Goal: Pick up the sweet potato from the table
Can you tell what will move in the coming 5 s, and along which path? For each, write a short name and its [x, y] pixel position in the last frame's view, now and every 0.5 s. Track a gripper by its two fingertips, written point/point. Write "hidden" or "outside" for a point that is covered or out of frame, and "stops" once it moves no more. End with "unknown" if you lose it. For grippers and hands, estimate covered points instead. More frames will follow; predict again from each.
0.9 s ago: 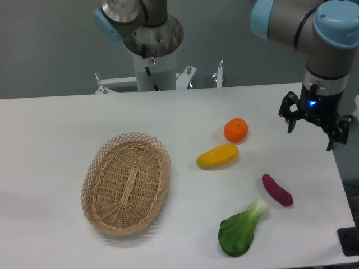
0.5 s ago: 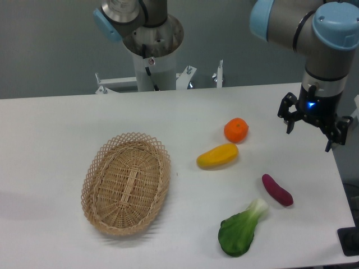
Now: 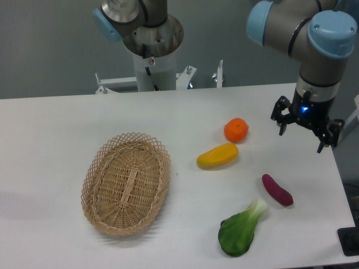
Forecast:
purple sweet potato: [277, 190] [277, 190] [277, 190] [277, 190] [277, 190] [277, 190] [278, 195] [284, 194] [293, 190] [288, 174] [280, 161]
gripper: [318, 149]/[284, 133] [299, 160]/[264, 152] [294, 186]/[261, 182] [294, 192]/[262, 189] [293, 190]/[262, 188] [295, 188]/[264, 187] [281, 189]/[269, 189] [283, 191]/[279, 191] [300, 188]/[294, 188] [289, 172]/[283, 171] [282, 154]/[277, 152]

